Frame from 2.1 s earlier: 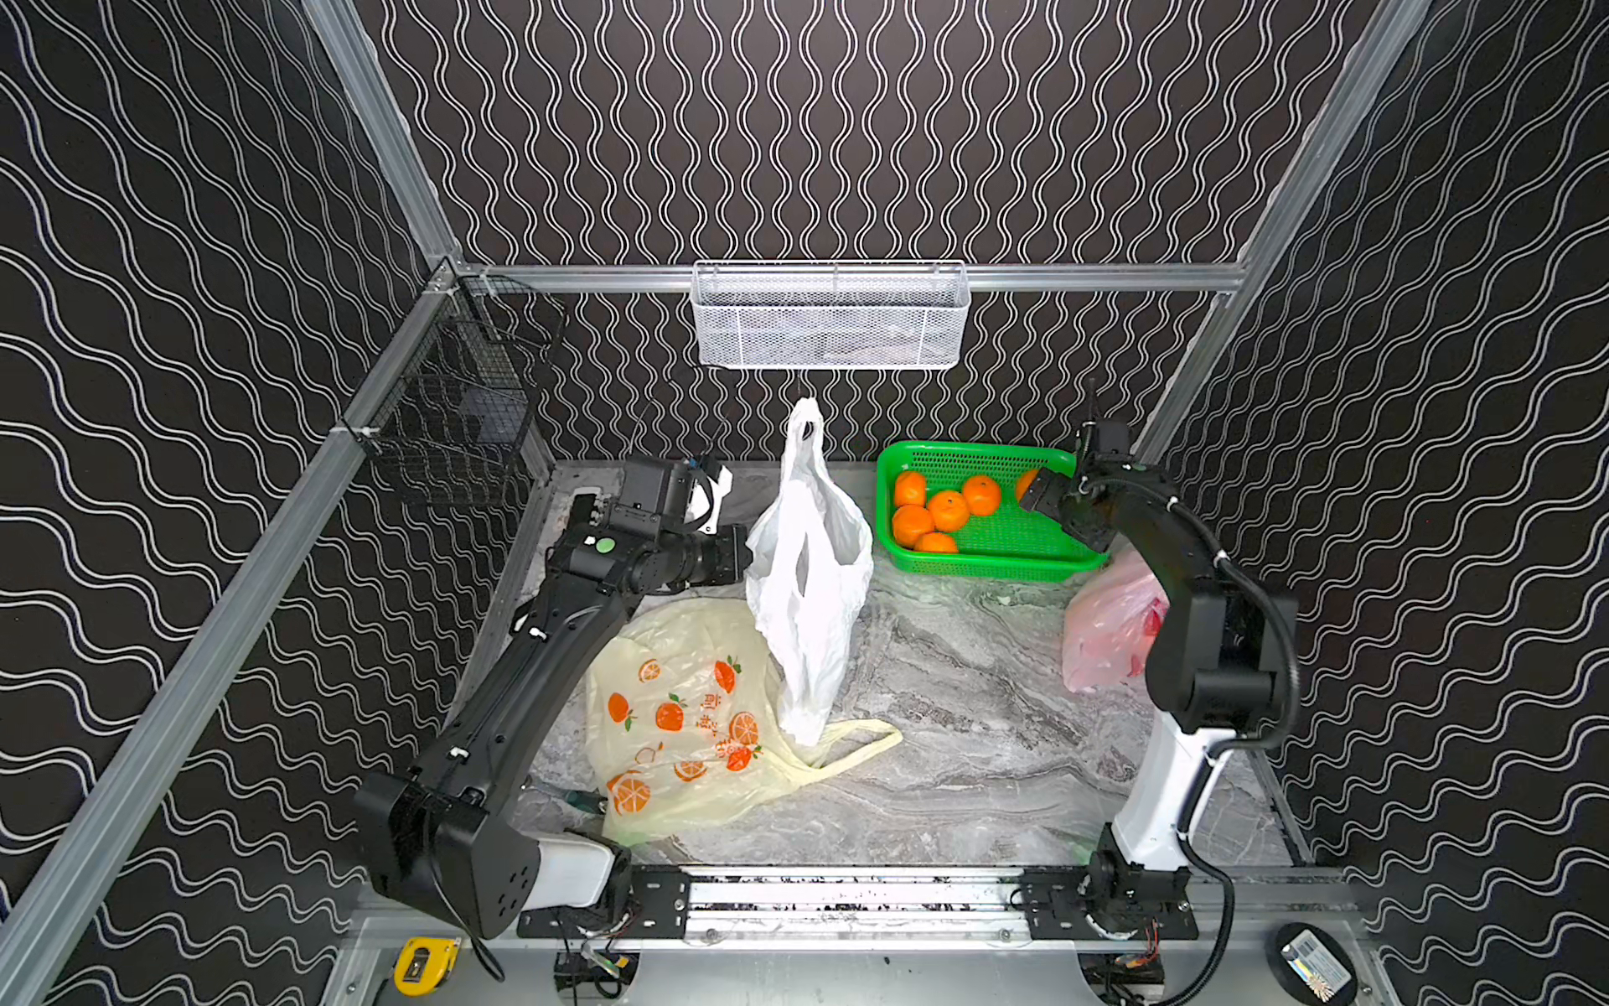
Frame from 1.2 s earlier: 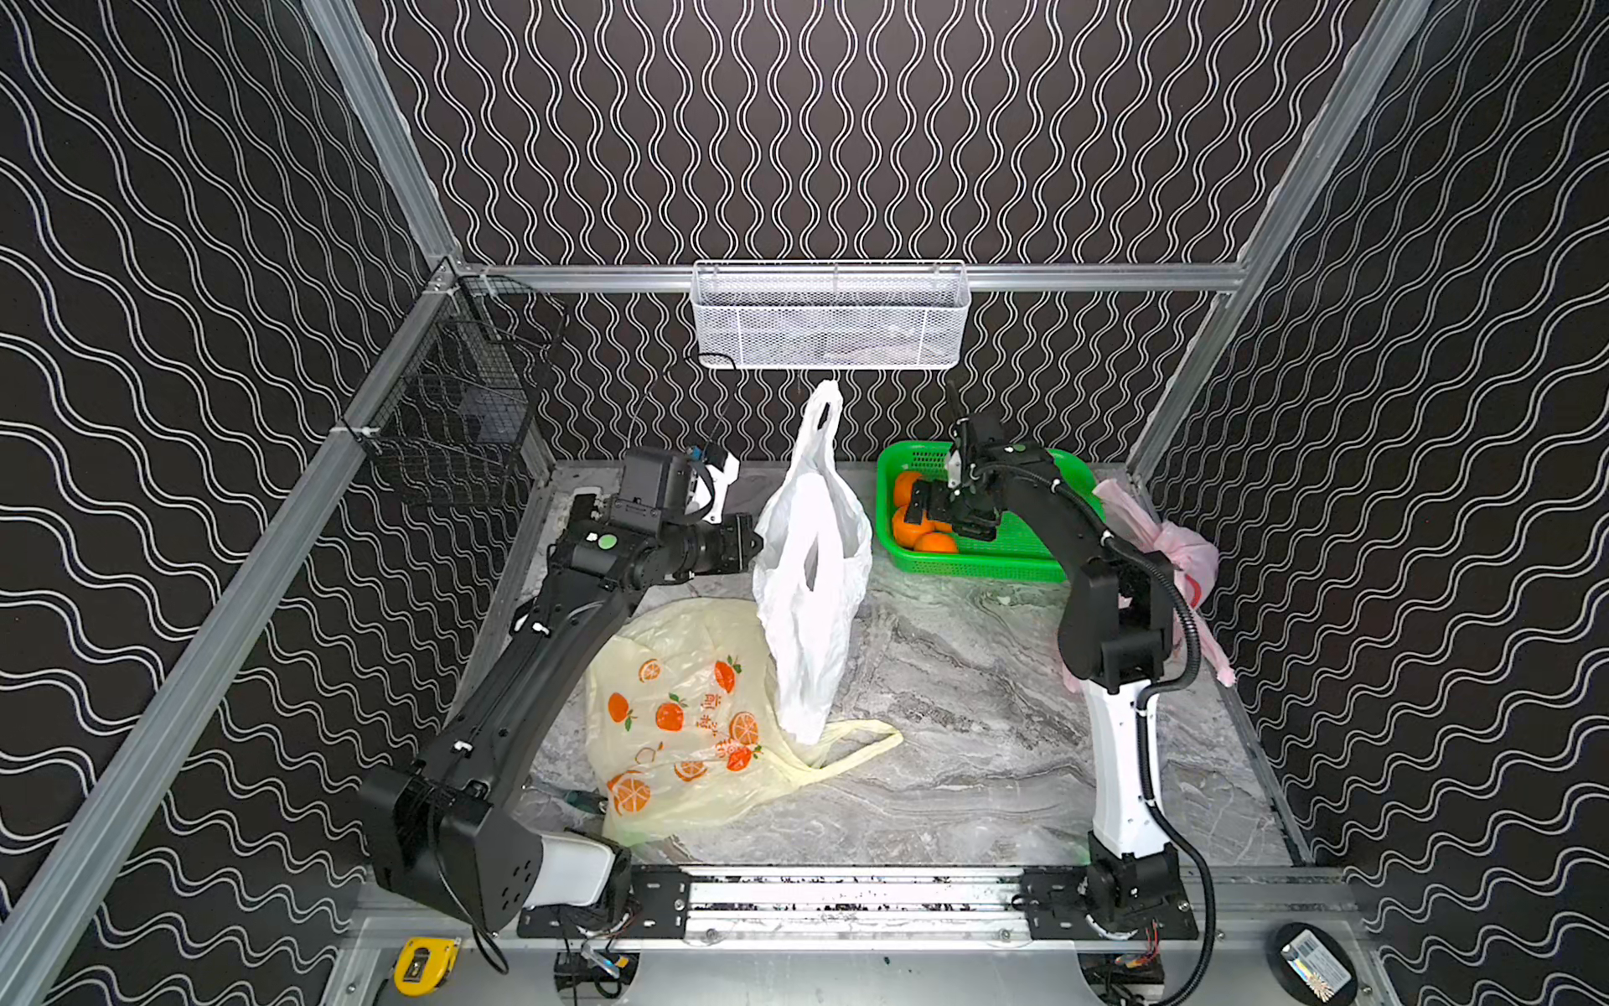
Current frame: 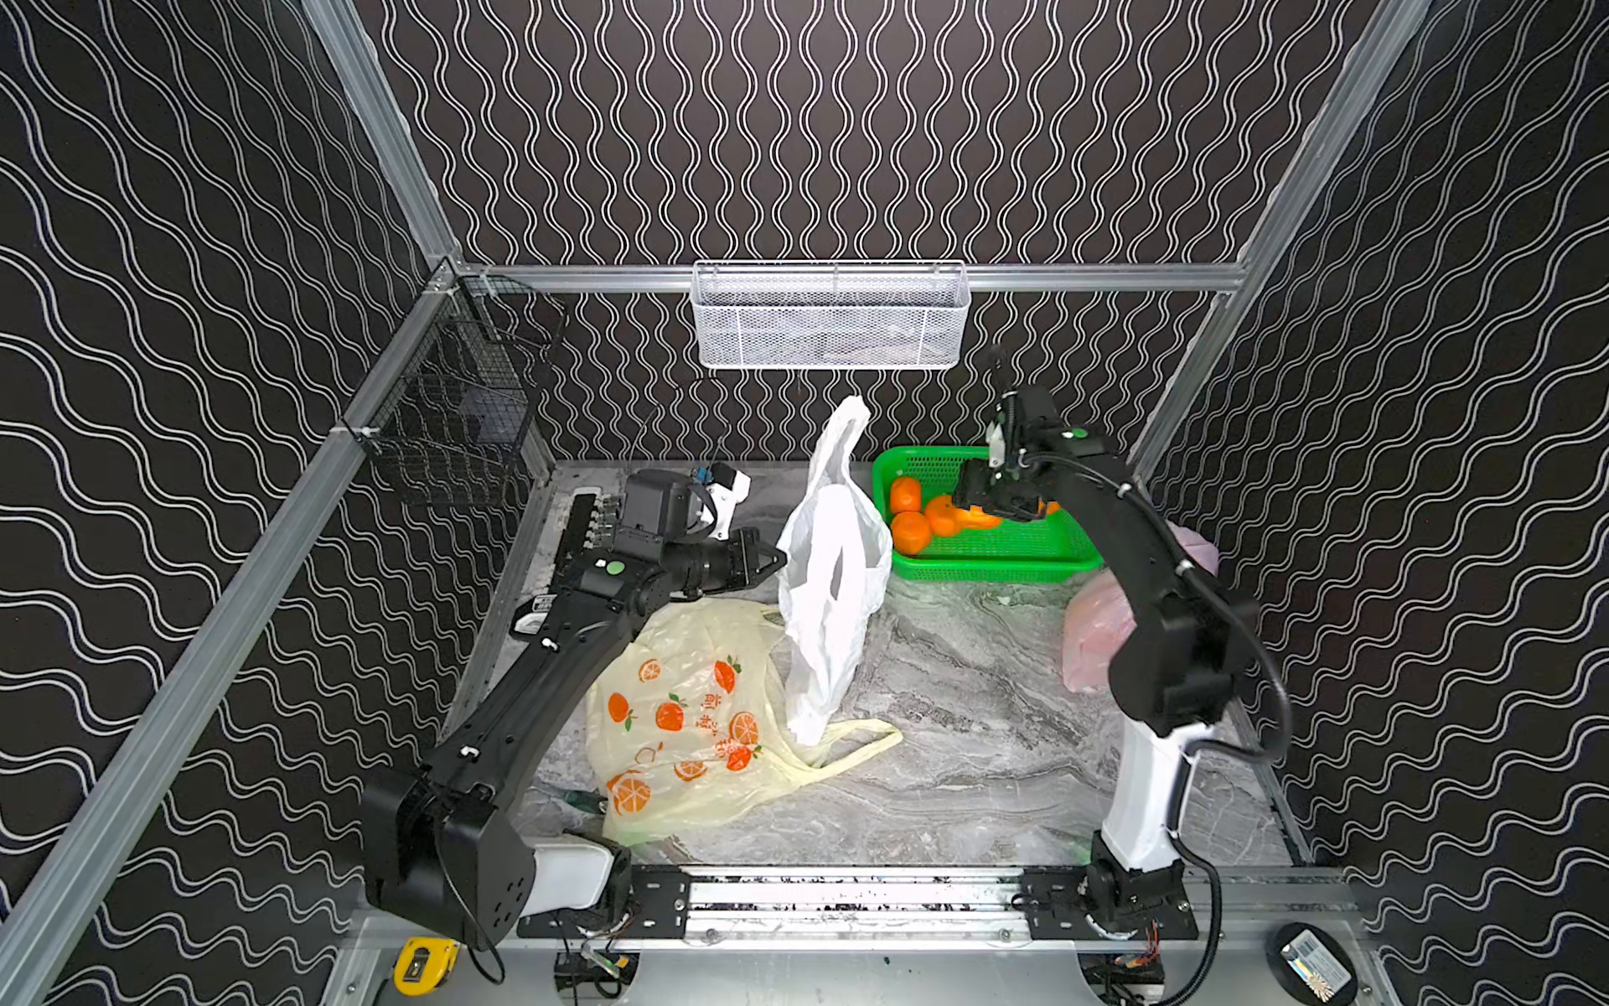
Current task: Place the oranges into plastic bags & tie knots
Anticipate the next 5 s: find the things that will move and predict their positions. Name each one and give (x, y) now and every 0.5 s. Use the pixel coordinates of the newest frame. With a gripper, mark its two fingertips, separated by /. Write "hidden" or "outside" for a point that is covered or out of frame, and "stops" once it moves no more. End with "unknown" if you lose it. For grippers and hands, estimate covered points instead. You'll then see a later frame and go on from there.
orange: (978, 508) (920, 503) (849, 547) hidden hidden hidden hidden hidden hidden hidden hidden
orange: (910, 531) (910, 531) hidden hidden (910, 531) (910, 531) (924, 534) (937, 538) (937, 538) (884, 524) (859, 545)
robot's left gripper: (785, 557)/(785, 557) (799, 548)/(799, 548) (792, 551)/(792, 551) (768, 559)/(768, 559) (749, 564)/(749, 564) (753, 570)/(753, 570) (757, 576)/(757, 576) (753, 578)/(753, 578) (775, 576)/(775, 576) (786, 562)/(786, 562) (786, 564)/(786, 564)
robot's right gripper: (953, 501)/(991, 508) (894, 489)/(919, 495) (813, 527)/(846, 531) (861, 516)/(915, 520) (963, 496)/(1016, 523) (928, 499)/(973, 523) (890, 508)/(932, 532) (897, 523)/(926, 538) (941, 516)/(969, 534) (928, 489)/(953, 498) (825, 525)/(854, 524)

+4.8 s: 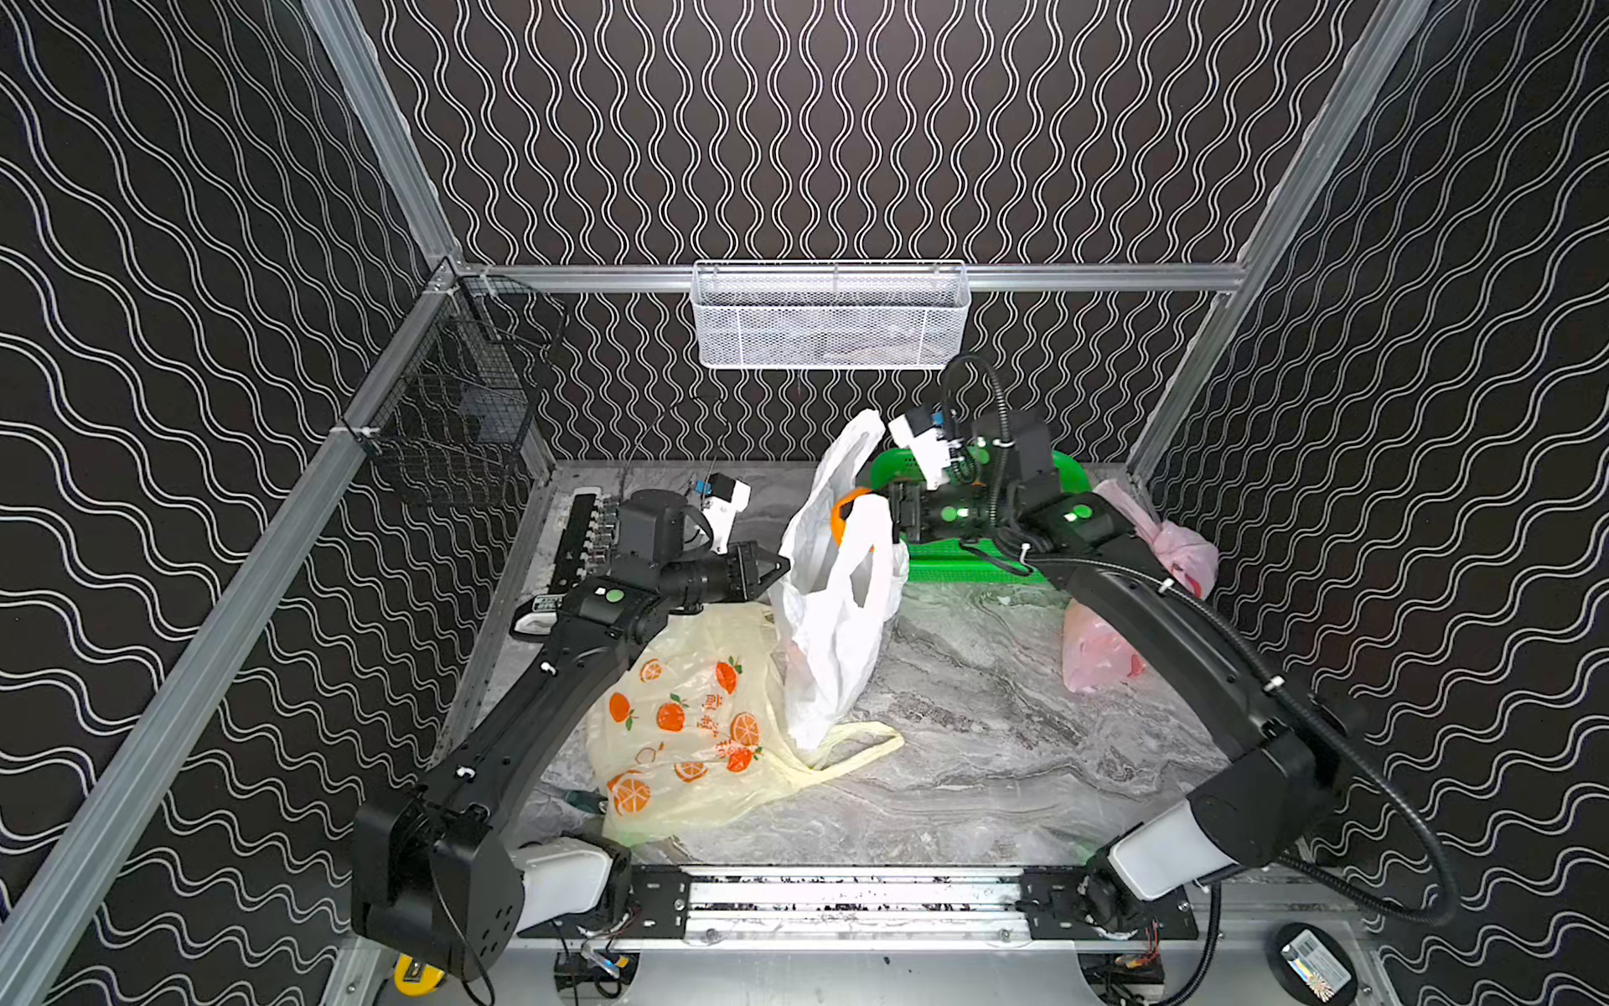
orange: (852, 516) (867, 583) hidden hidden hidden hidden hidden hidden hidden hidden hidden
orange: hidden hidden (940, 508) (940, 508) (940, 508) (939, 508) (935, 511) (971, 501) (960, 506) (855, 518) hidden
robot's left gripper: (788, 562)/(788, 562) (777, 565)/(777, 565) (750, 568)/(750, 568) (749, 567)/(749, 567) (761, 572)/(761, 572) (767, 576)/(767, 576) (768, 576)/(768, 576) (774, 567)/(774, 567) stops
robot's right gripper: (845, 510)/(868, 509) (831, 519)/(877, 514) (961, 477)/(1019, 494) (976, 482)/(1024, 510) (952, 486)/(989, 514) (930, 486)/(963, 517) (927, 493)/(949, 516) (962, 485)/(986, 509) (961, 483)/(986, 502) (844, 506)/(866, 511) (867, 487)/(911, 497)

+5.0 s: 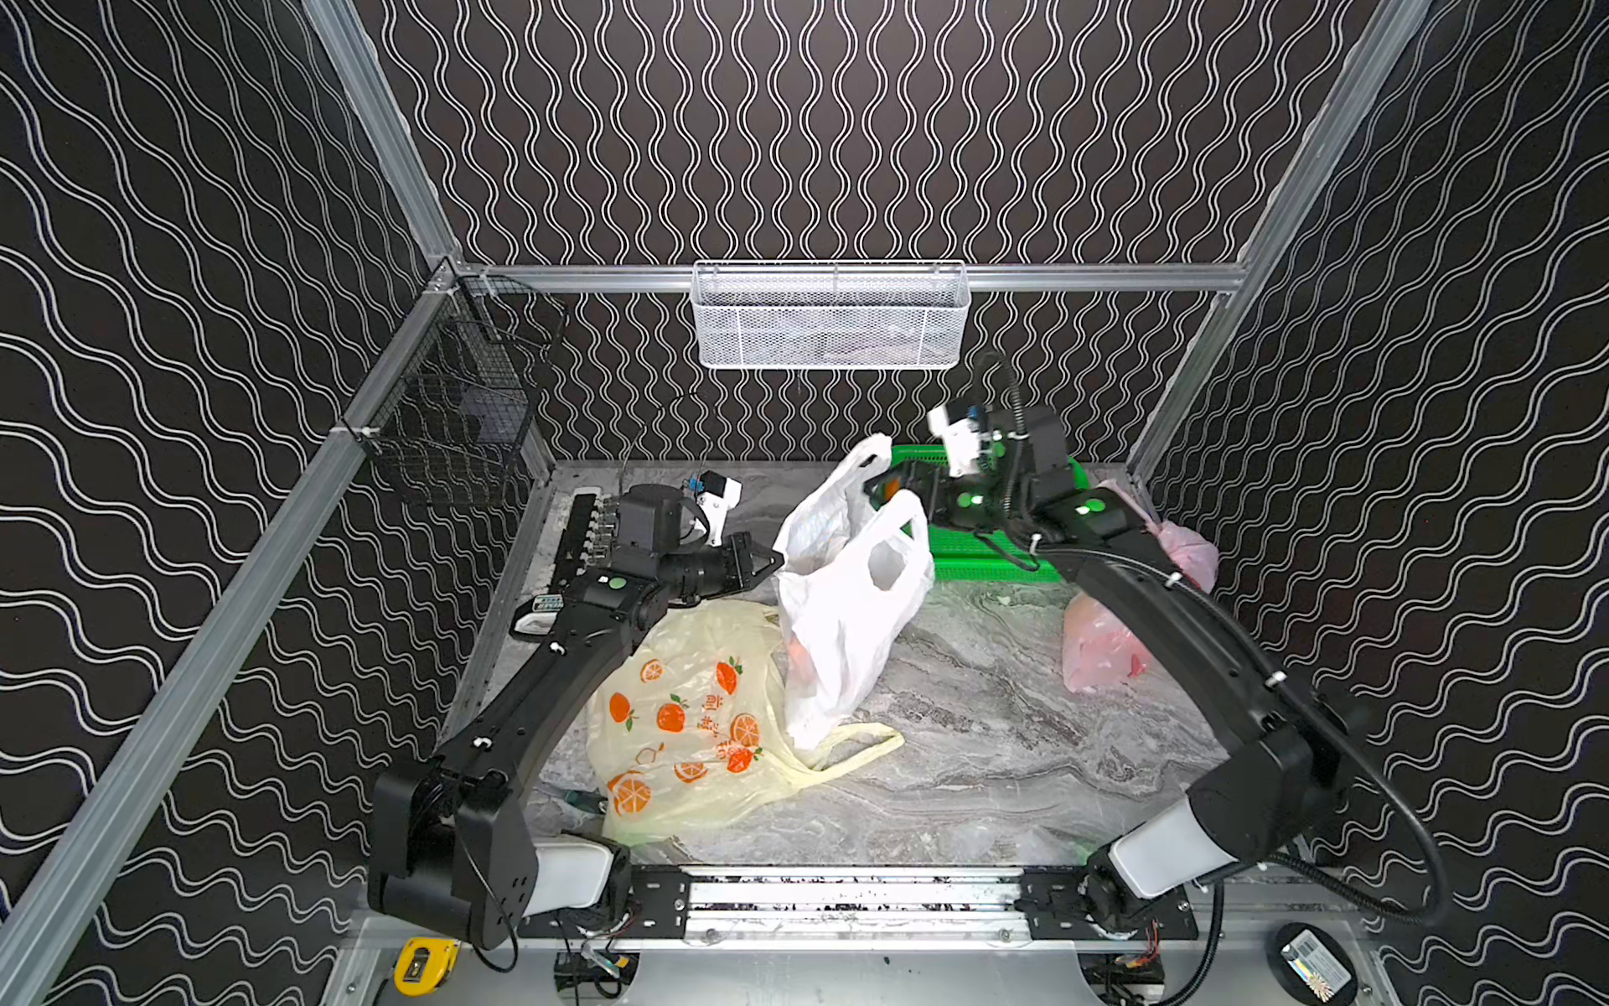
white plastic bag: (847, 589) (847, 589) (847, 589) (850, 587) (855, 583) (860, 589) (862, 591) (885, 541) (852, 573) stops
robot's left gripper: (783, 558)/(783, 558) (782, 557)/(782, 557) (782, 560)/(782, 560) (782, 550)/(783, 550) (756, 434)/(804, 451) (883, 435)/(911, 479) (920, 449)/(937, 469) (854, 395)/(854, 396) (804, 498)/(804, 498) (798, 485)/(798, 485) (794, 482)/(794, 482)
robot's right gripper: (867, 487)/(911, 497) (932, 470)/(977, 478) (860, 498)/(919, 509) (877, 491)/(897, 494) (899, 482)/(900, 482) (920, 499)/(922, 499) (930, 502)/(932, 502) (986, 460)/(990, 459) (927, 510)/(984, 483) (934, 551)/(985, 513) (927, 531)/(954, 478)

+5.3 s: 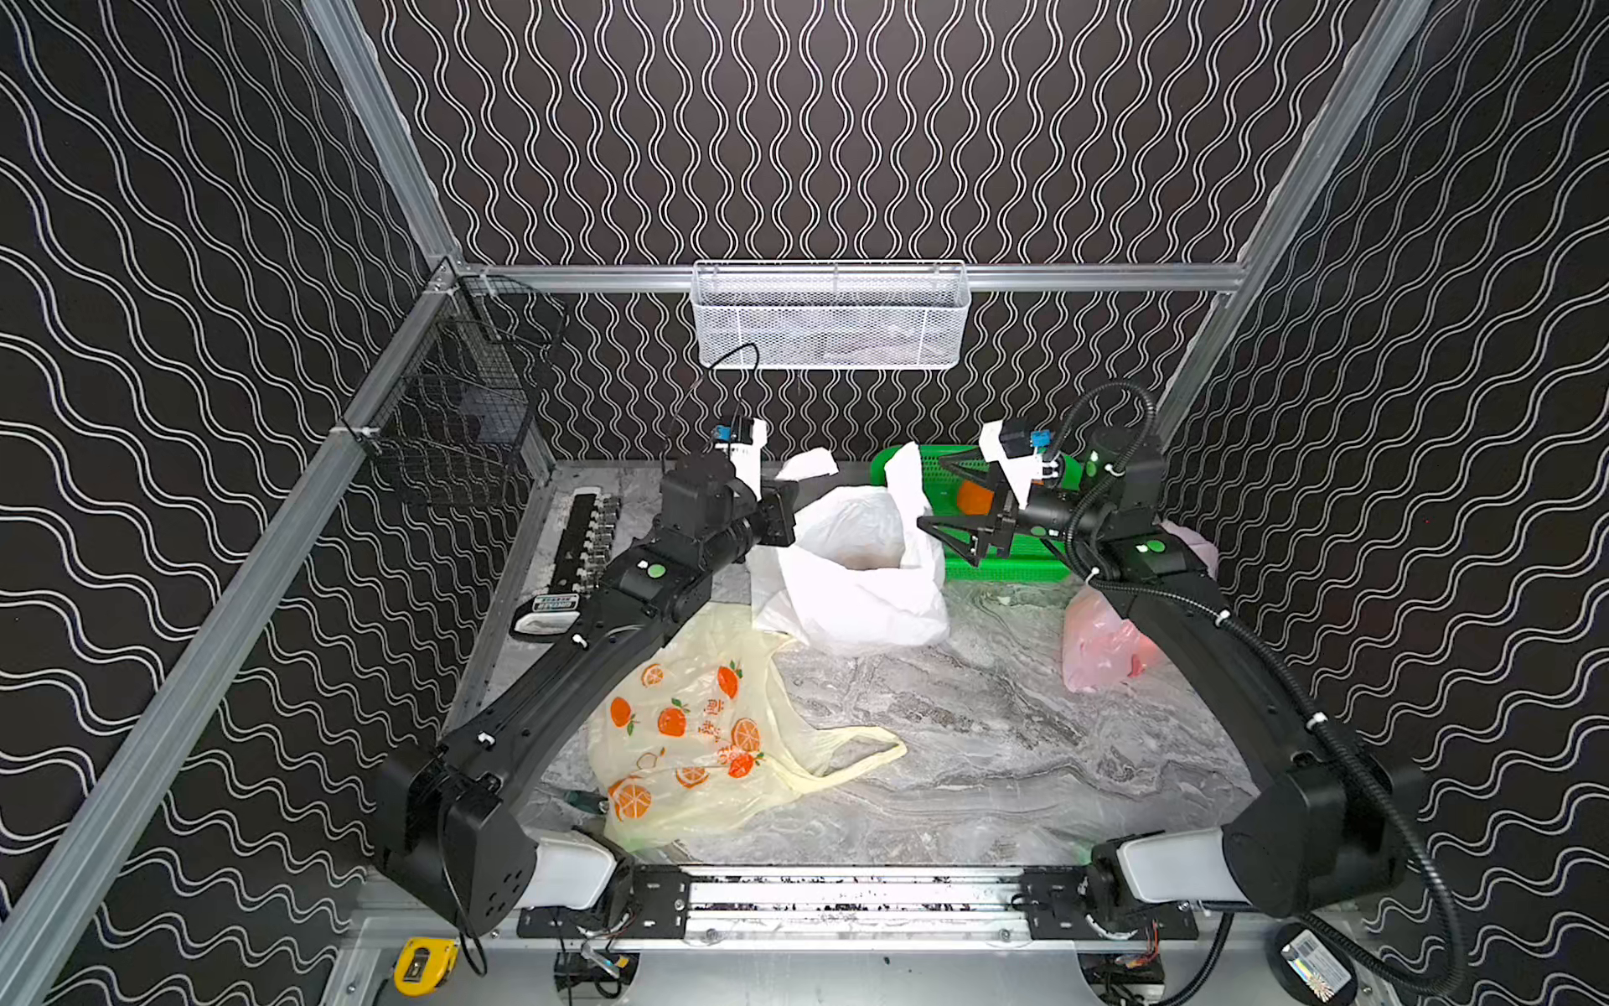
white plastic bag: (852, 563) (852, 563) (852, 563) (850, 572) (854, 583) stops
robot's left gripper: (796, 484)/(796, 484) (796, 483)/(796, 483) (796, 480)/(796, 480) (757, 461)/(803, 461) (833, 557)/(861, 594) (847, 551)/(874, 584) (857, 553)/(869, 567) (858, 578)/(858, 578) (873, 607)/(873, 607) (876, 620)/(876, 620) (878, 623)/(878, 623)
robot's right gripper: (919, 519)/(939, 463) (904, 524)/(915, 470) (901, 507)/(904, 493) (901, 510)/(902, 509) (891, 533)/(891, 532) (894, 553)/(895, 552) (889, 565)/(890, 564) (887, 582)/(902, 552) (892, 519)/(934, 479) (851, 500)/(885, 463) (786, 504)/(819, 458)

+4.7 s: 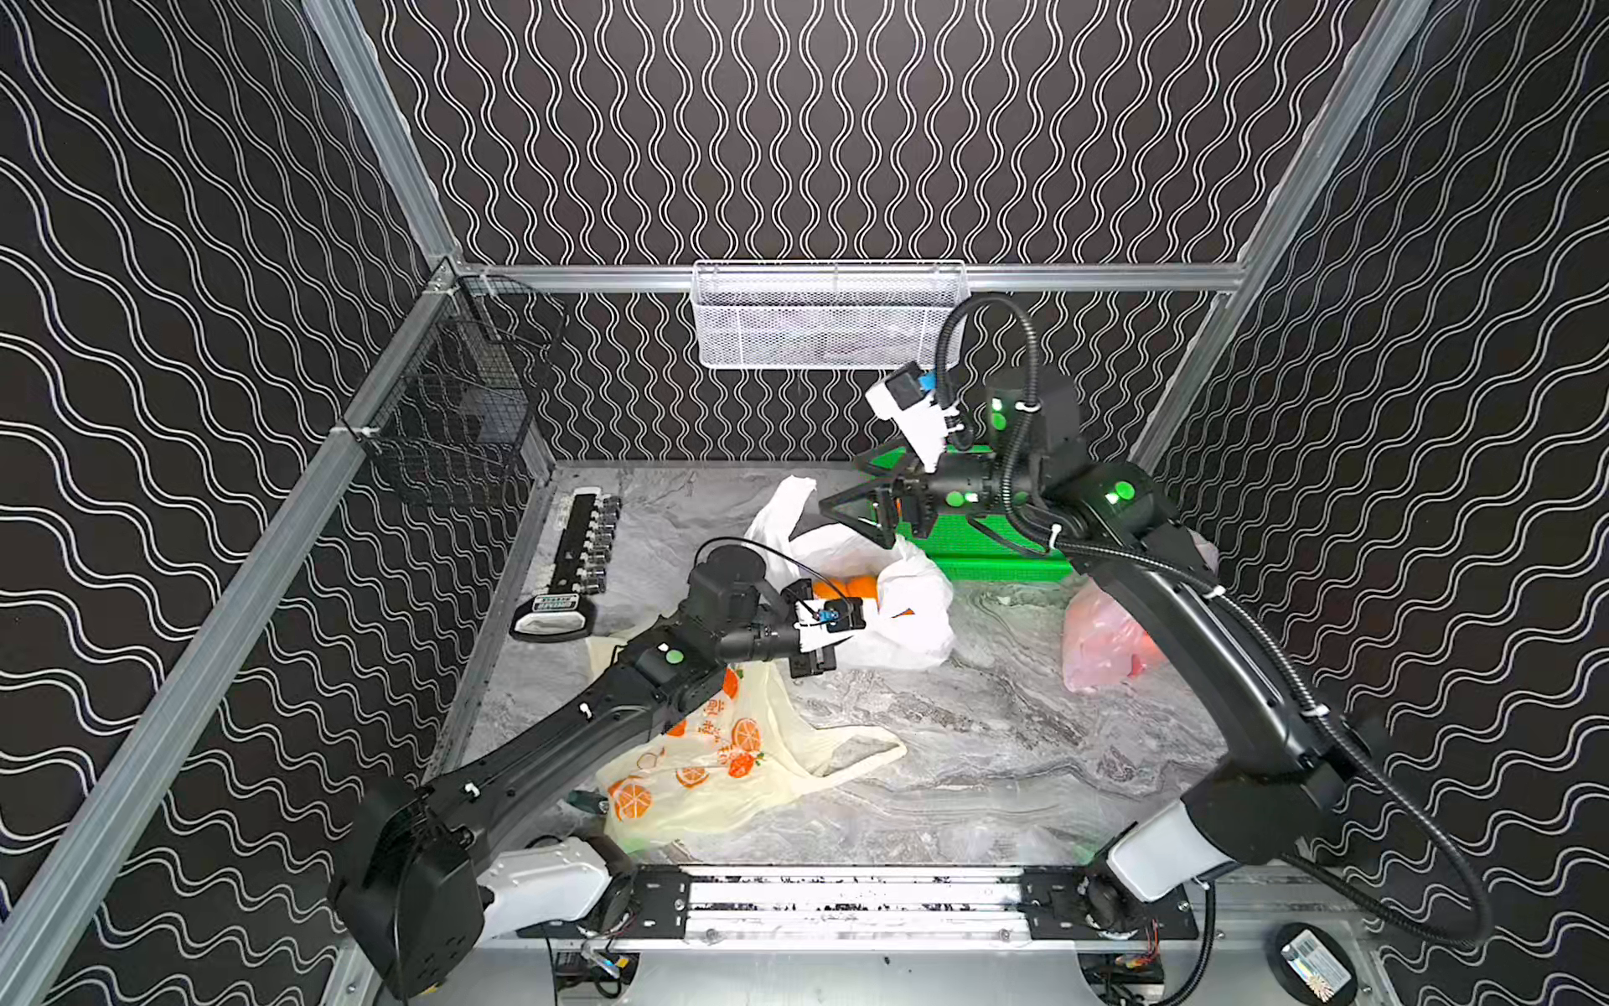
robot's left gripper: (878, 622)/(878, 622) (879, 623)/(879, 623) (880, 627)/(880, 627) (866, 609)/(866, 609) (834, 572)/(834, 572) (827, 565)/(827, 565) (815, 561)/(815, 561) (803, 558)/(809, 571) (781, 509)/(803, 547) (793, 519)/(811, 570) (818, 546)/(833, 599)
robot's right gripper: (822, 506)/(854, 465) (776, 507)/(808, 460) (788, 492)/(794, 484) (850, 497)/(851, 496) (869, 555)/(870, 553) (839, 622)/(840, 620) stops

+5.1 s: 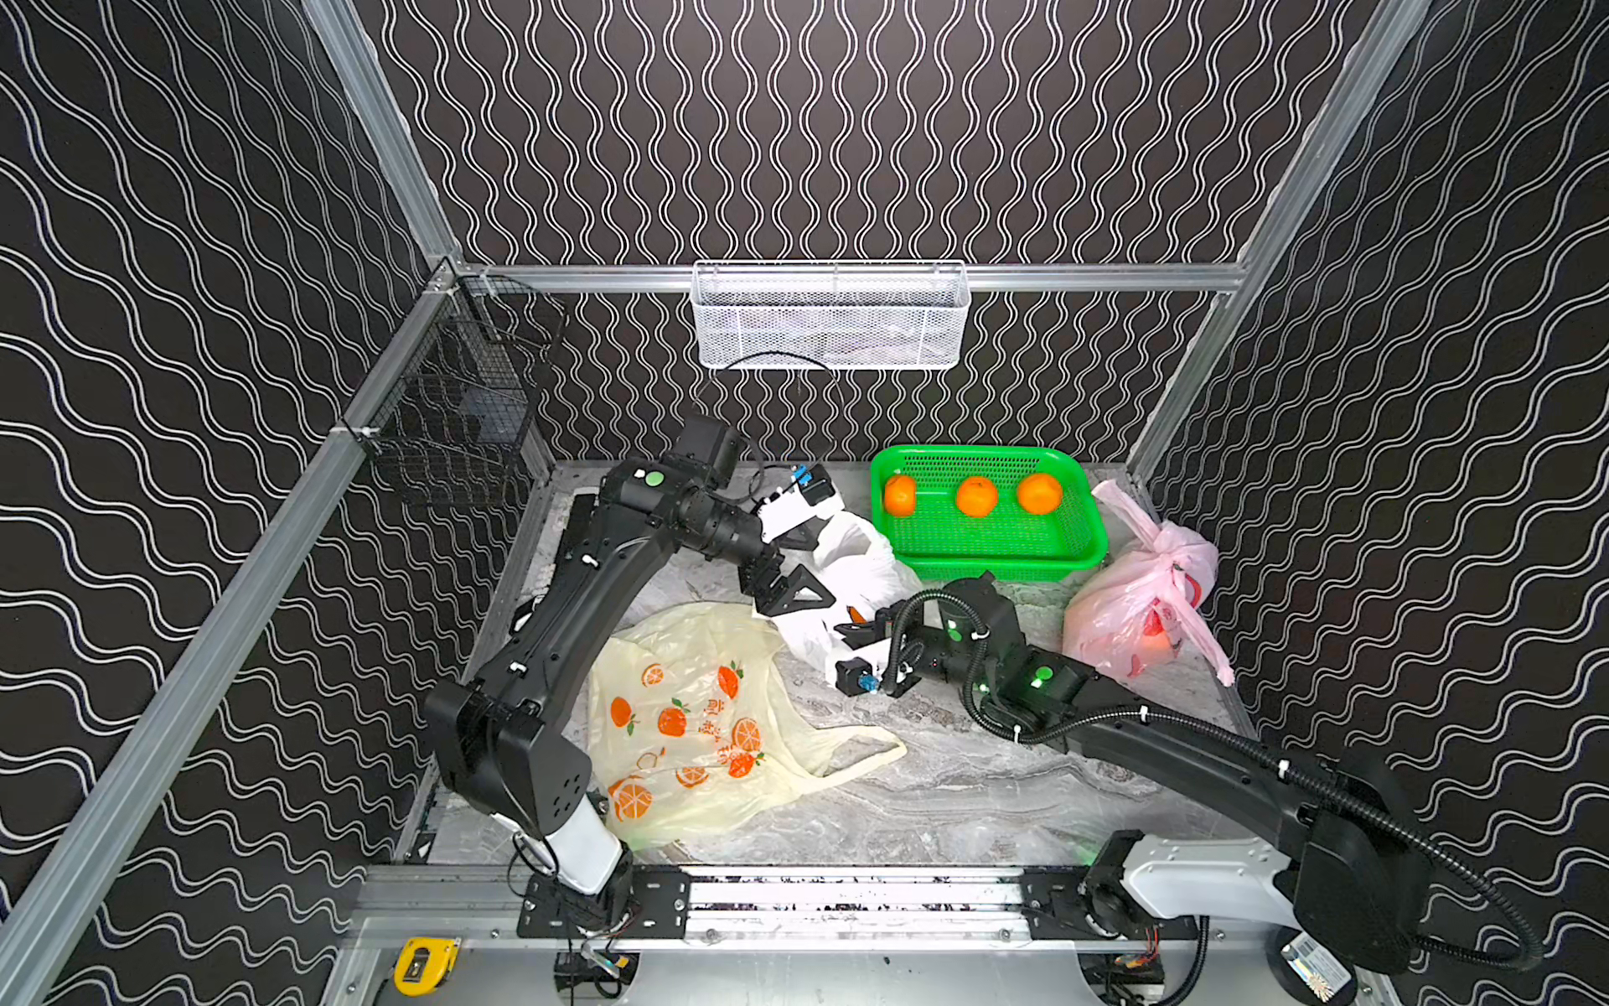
white plastic bag: (842, 591) (842, 595) (842, 600) (844, 606) (851, 612) (862, 616) stops
robot's left gripper: (819, 548)/(833, 601) (819, 569)/(827, 611) (820, 574)/(827, 617) (832, 597)/(832, 601) (829, 610)/(829, 610) (829, 602)/(829, 602) (832, 592)/(831, 592) (824, 576)/(824, 577) (817, 552)/(817, 552) stops
robot's right gripper: (837, 631)/(837, 629) (835, 632)/(835, 630) (833, 635)/(833, 633) (833, 633)/(833, 632) (860, 622)/(881, 572) (874, 536)/(887, 518) (843, 548)/(854, 537) (842, 562)/(852, 550) (843, 584)/(851, 569) (831, 579)/(842, 558) (826, 591)/(839, 562)

